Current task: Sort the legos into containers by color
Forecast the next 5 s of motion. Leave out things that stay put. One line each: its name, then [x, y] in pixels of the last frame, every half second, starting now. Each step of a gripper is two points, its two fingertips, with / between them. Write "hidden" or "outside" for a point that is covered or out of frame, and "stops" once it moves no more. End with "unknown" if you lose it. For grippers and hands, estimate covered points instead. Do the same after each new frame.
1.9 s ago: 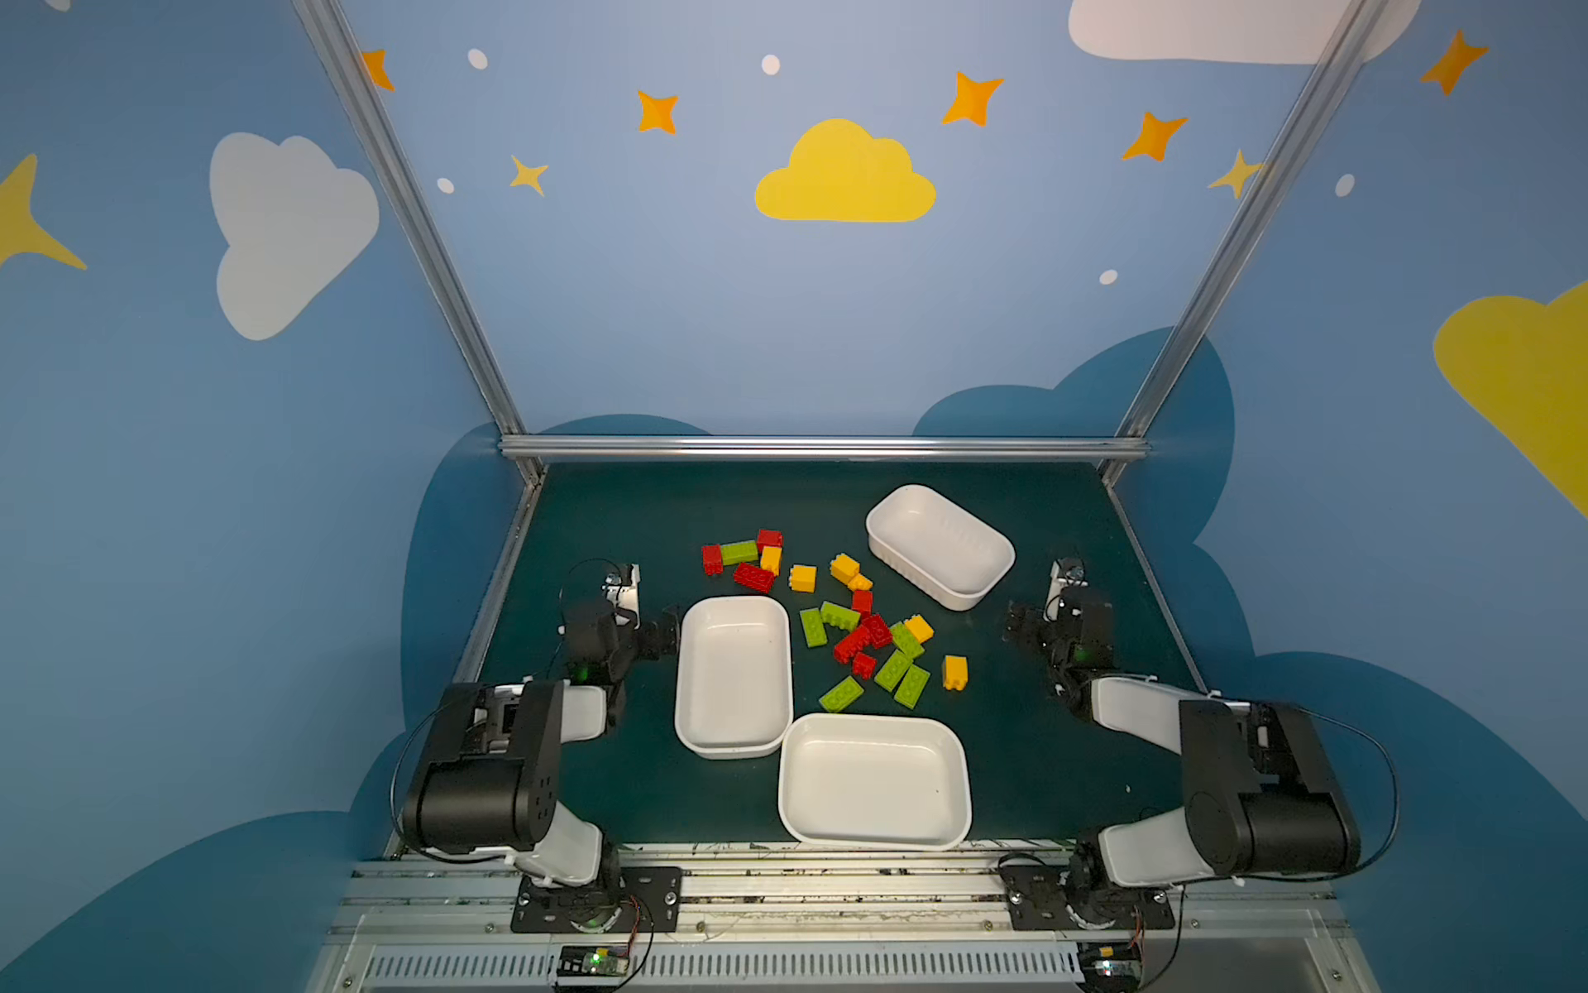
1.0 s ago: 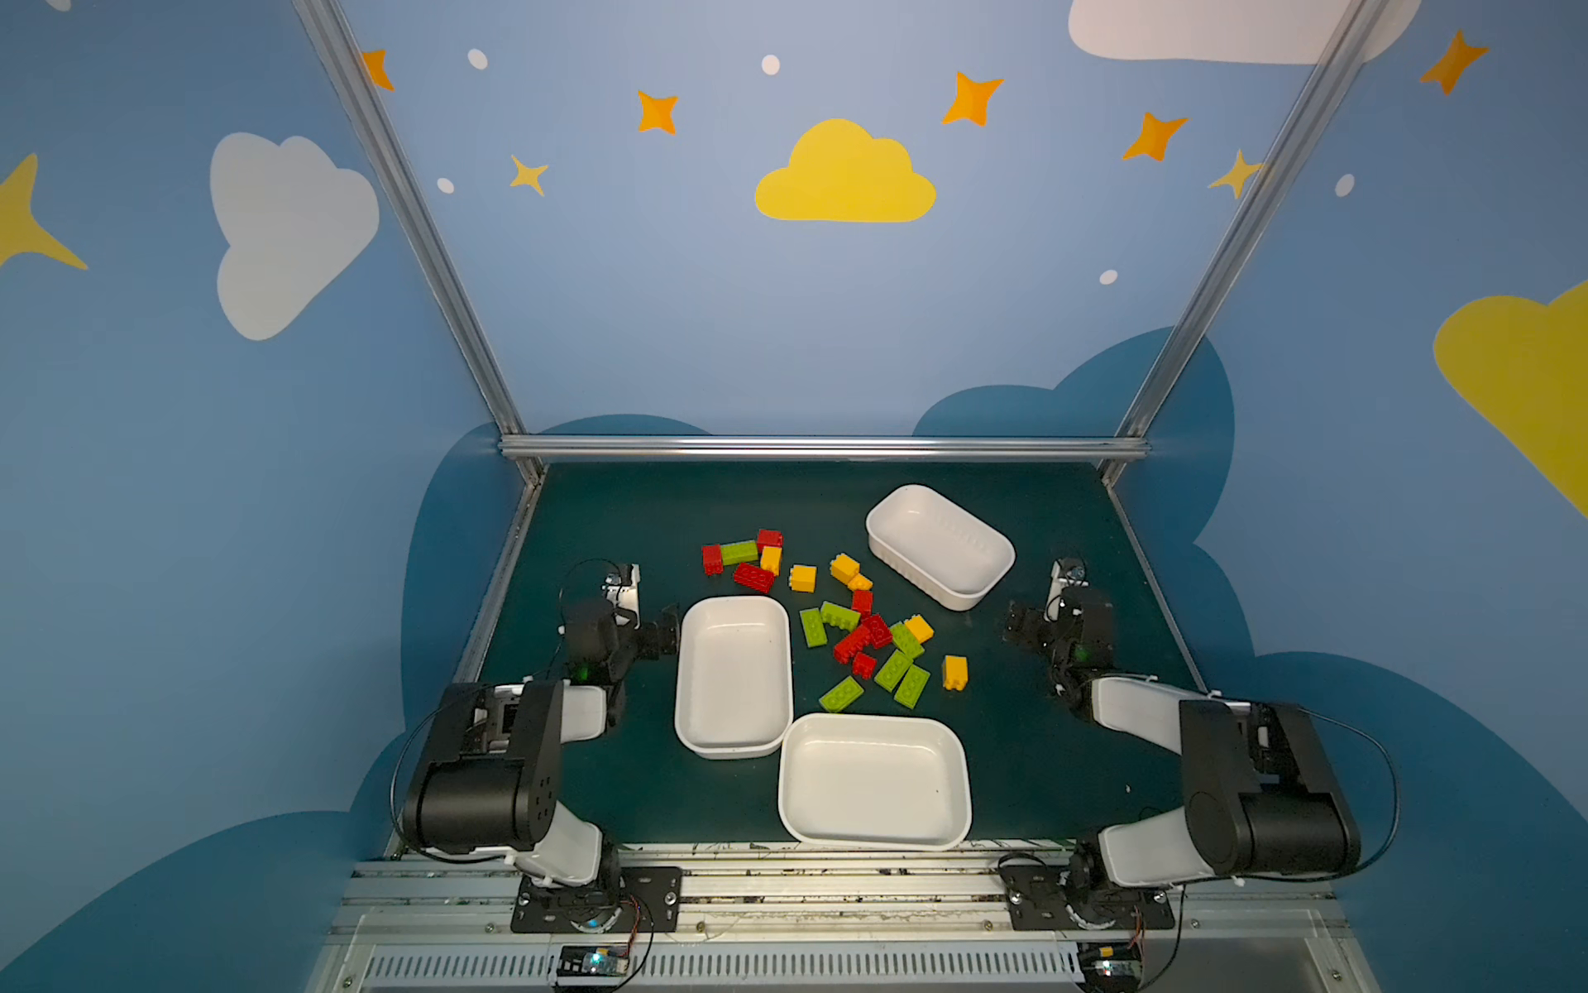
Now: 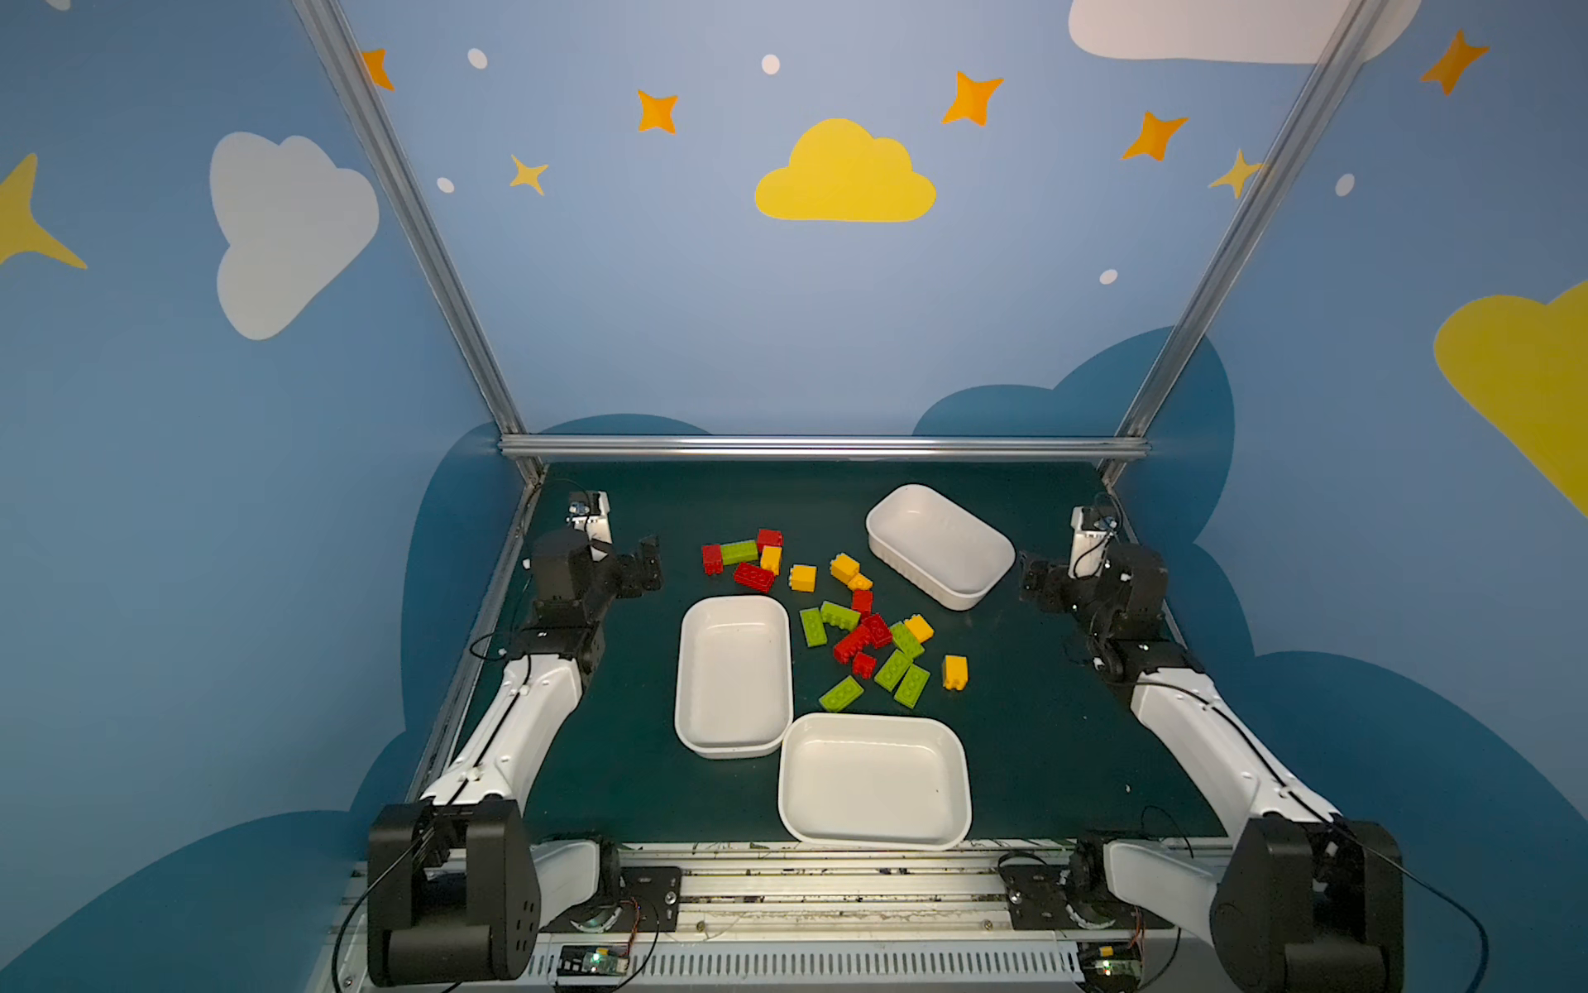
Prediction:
small red lego brick: [712, 561] [712, 561] [712, 561] [712, 561] [711, 561] [706, 561] [707, 561] [709, 637] [710, 653] stops
left gripper: [658, 578]/[655, 546] [690, 568]/[692, 534] [691, 564]/[718, 548] [692, 563]/[728, 560] [694, 564]/[724, 561] [693, 564]/[720, 561] [694, 564]/[722, 561] [697, 639]/[724, 638] [695, 624]/[727, 626] [693, 582]/[731, 586] [708, 572]/[734, 562]
right gripper: [1020, 593]/[1022, 561] [997, 566]/[980, 534] [967, 581]/[940, 550] [950, 588]/[918, 560] stops

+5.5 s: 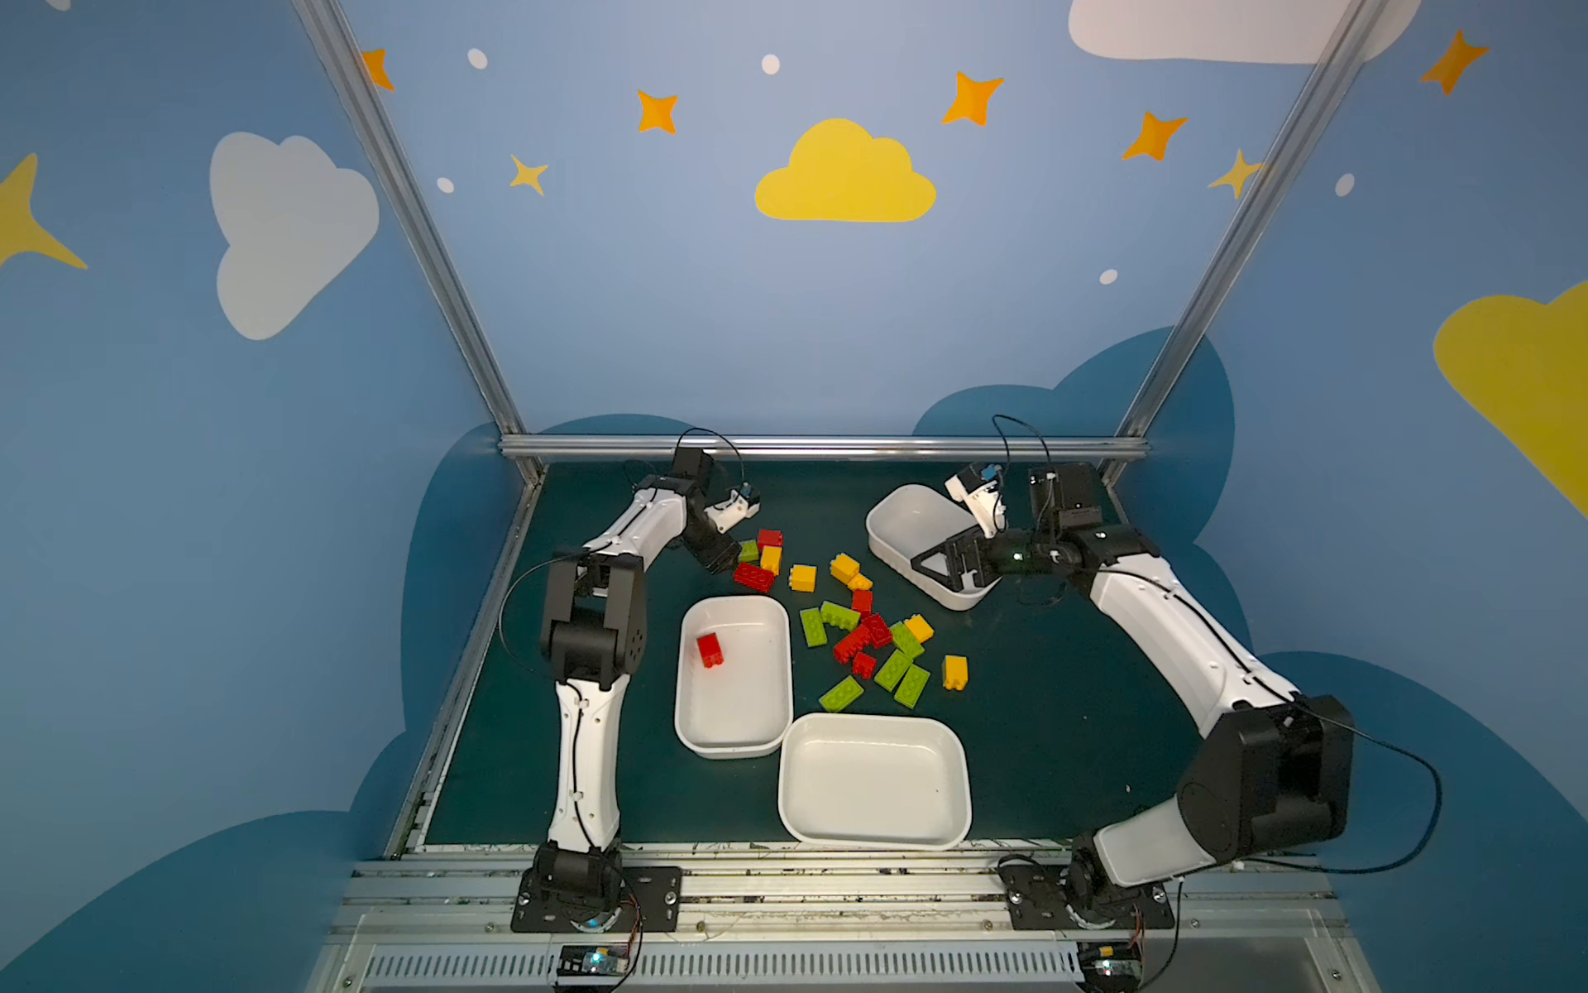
long green lego brick: [739, 551] [739, 551] [742, 553] [740, 554] [760, 578] [793, 663] hidden hidden [831, 770] stops
left gripper: [727, 571]/[737, 544] [734, 569]/[739, 541] [739, 564]/[742, 543] [739, 564]/[742, 544] [753, 584]/[766, 568] [783, 669]/[803, 653] [806, 756]/[830, 737] [809, 784]/[841, 757] [799, 722]/[831, 710] [757, 632]/[791, 628] [728, 568]/[763, 569]

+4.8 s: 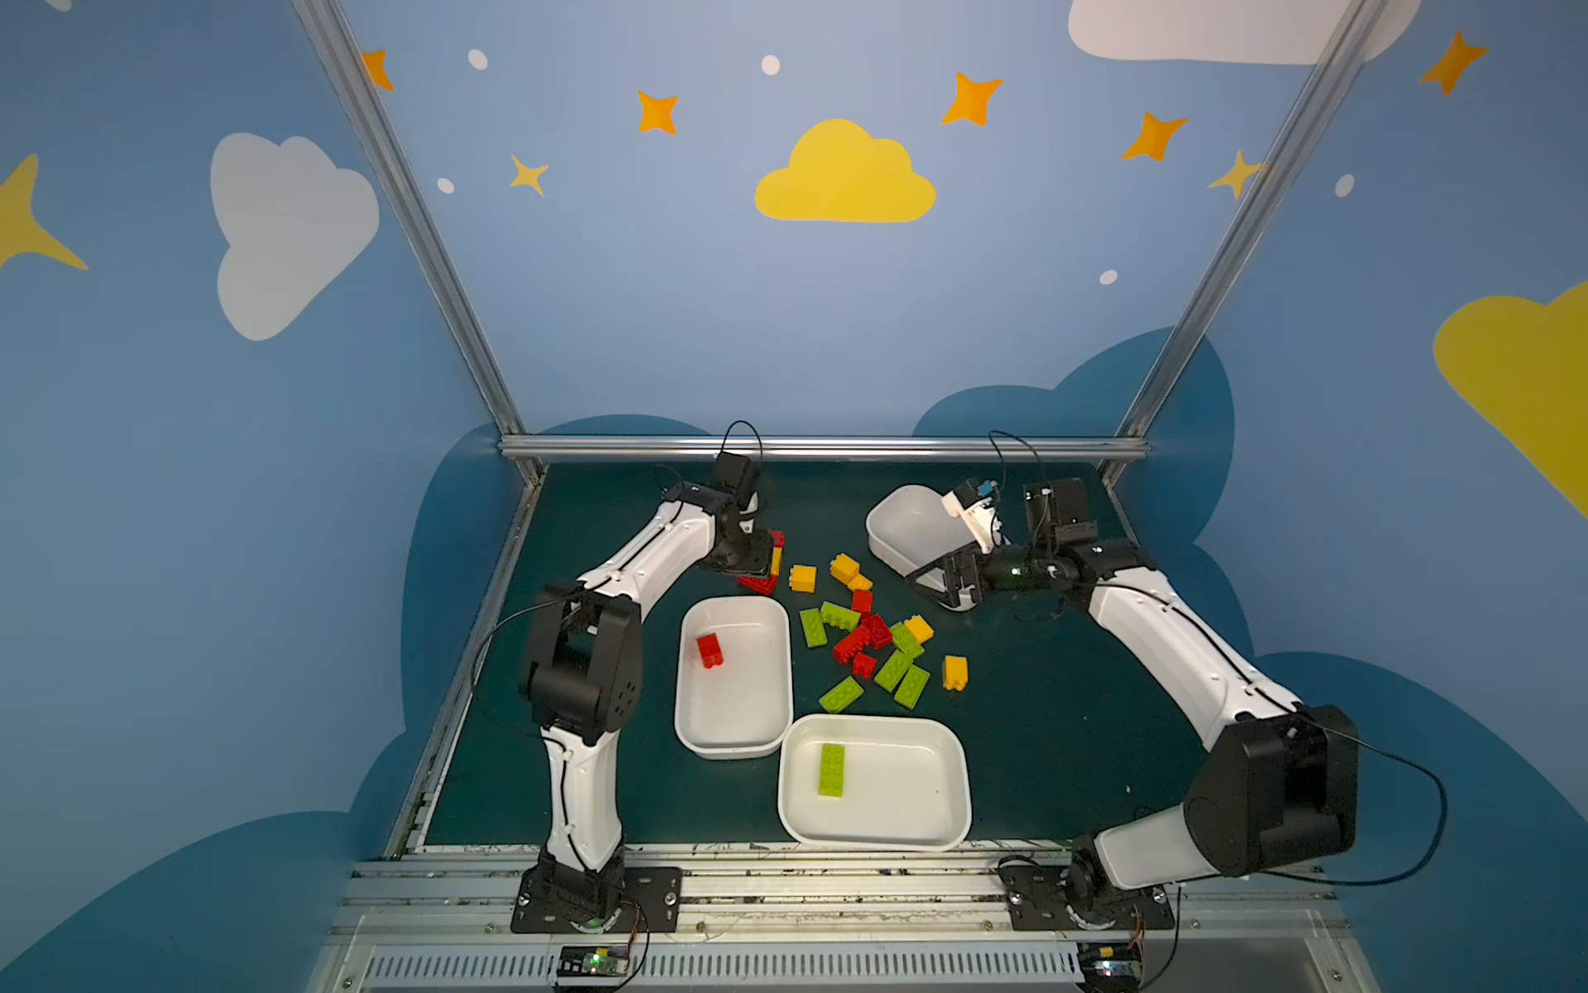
long red lego brick: [754, 578] [754, 578] [754, 578] [754, 578] [754, 576] [743, 570] [736, 619] [721, 683] [712, 696] stops
left gripper: [730, 571]/[764, 573] [724, 561]/[762, 561] [730, 573]/[767, 566] [739, 583]/[774, 576] [741, 579]/[770, 574] [731, 574]/[758, 572] [722, 624]/[751, 624] [706, 688]/[738, 688] [720, 651]/[754, 652] [742, 593]/[779, 596] [750, 567]/[787, 569]

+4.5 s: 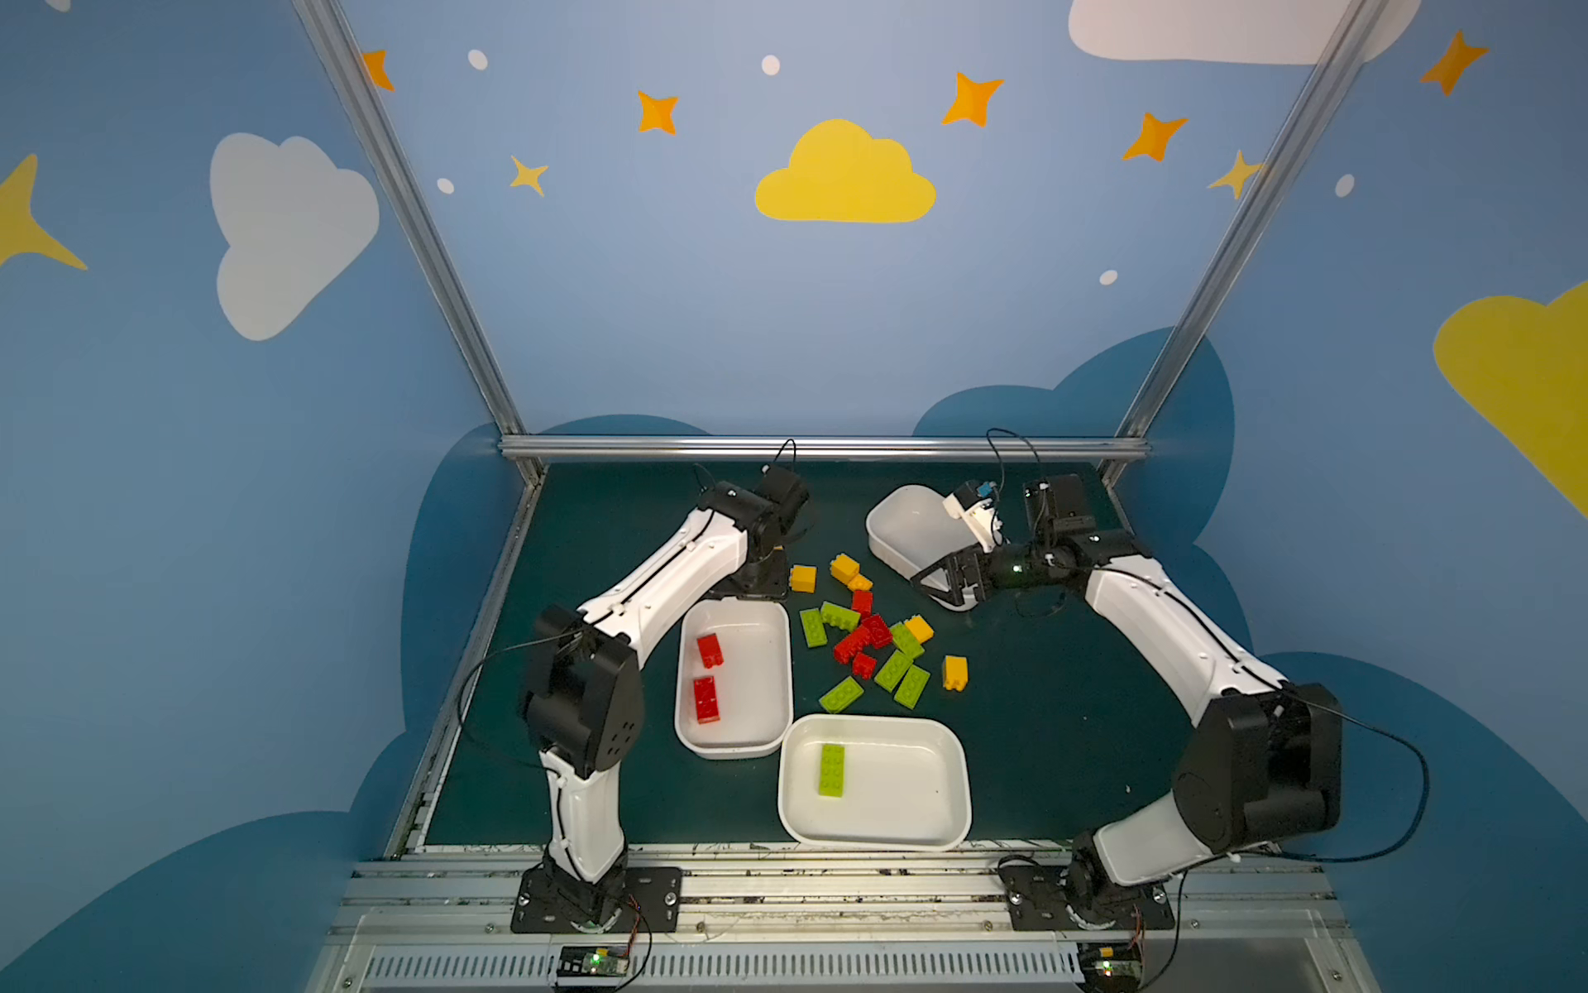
small red lego brick: hidden hidden hidden hidden [764, 536] [751, 561] [747, 632] [741, 647] stops
left gripper: [742, 593]/[779, 596] [750, 567]/[787, 569] [756, 543]/[793, 546] [754, 541]/[784, 543] [752, 538]/[779, 538] [737, 564]/[767, 564] [732, 634]/[765, 634] [729, 645]/[764, 645] [727, 631]/[768, 631] [749, 574]/[787, 574] [757, 563]/[793, 563]

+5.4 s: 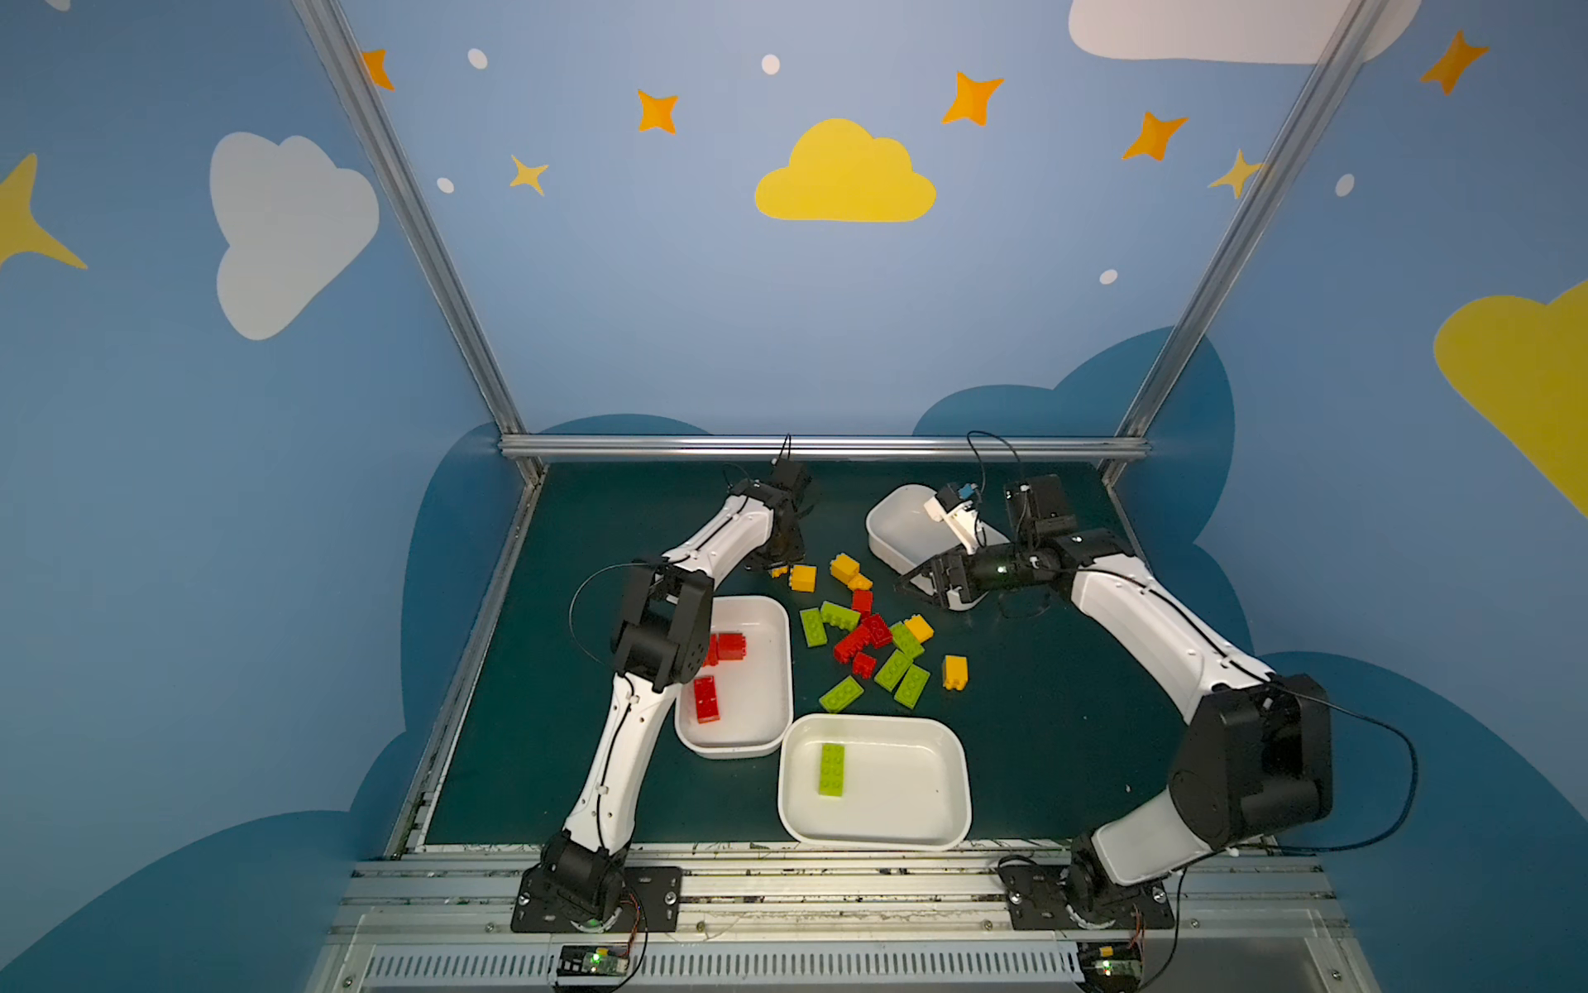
yellow lego brick: [774, 564] [782, 558] hidden hidden hidden [896, 536] stops
left gripper: [759, 566]/[794, 566] [769, 560]/[797, 560] [820, 540]/[849, 538] [874, 529]/[900, 523] [880, 536]/[908, 529] [870, 534]/[906, 529] [837, 540]/[873, 534] [799, 573]/[832, 563] [786, 580]/[818, 570] [792, 585]/[817, 572] [801, 574]/[826, 562]
right gripper: [938, 601]/[903, 578] [944, 599]/[909, 575] [964, 590]/[928, 565] [982, 583]/[948, 558] stops

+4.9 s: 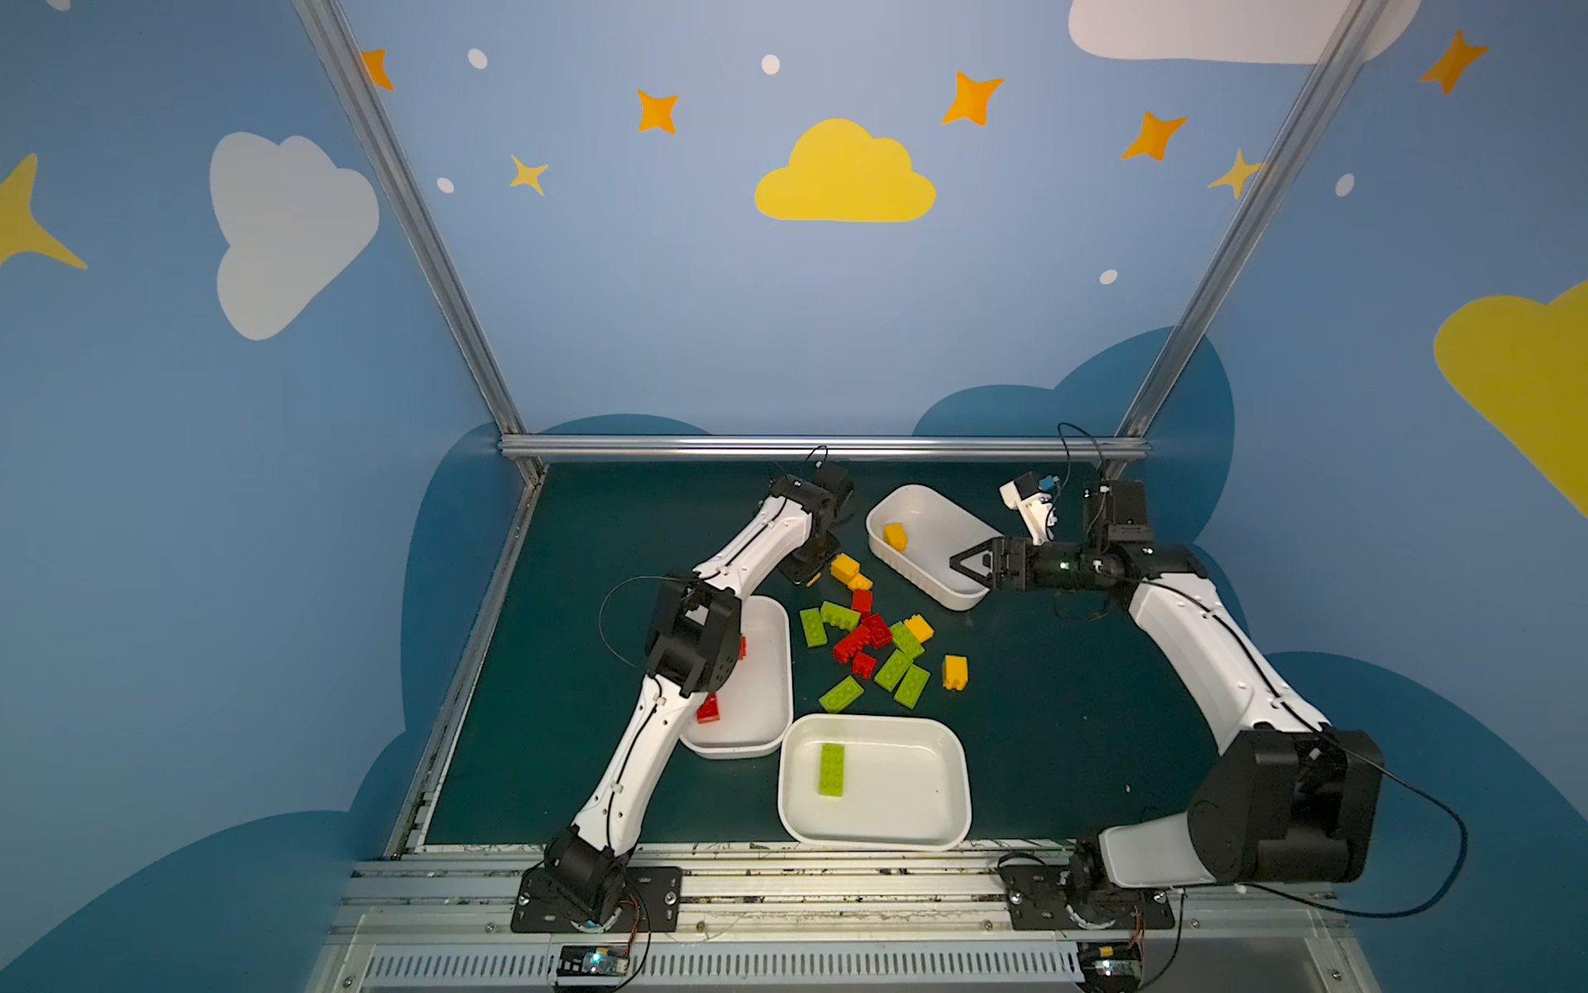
yellow lego brick: [804, 573] hidden hidden [938, 531] stops
left gripper: [794, 581]/[819, 568] [847, 526]/[874, 518] [880, 523]/[904, 515] [889, 531]/[917, 520] [861, 533]/[894, 524] [835, 543]/[869, 536] [834, 557]/[865, 549] [832, 570]/[860, 562] [827, 571]/[855, 566] [829, 559]/[857, 556] [881, 529]/[908, 524]

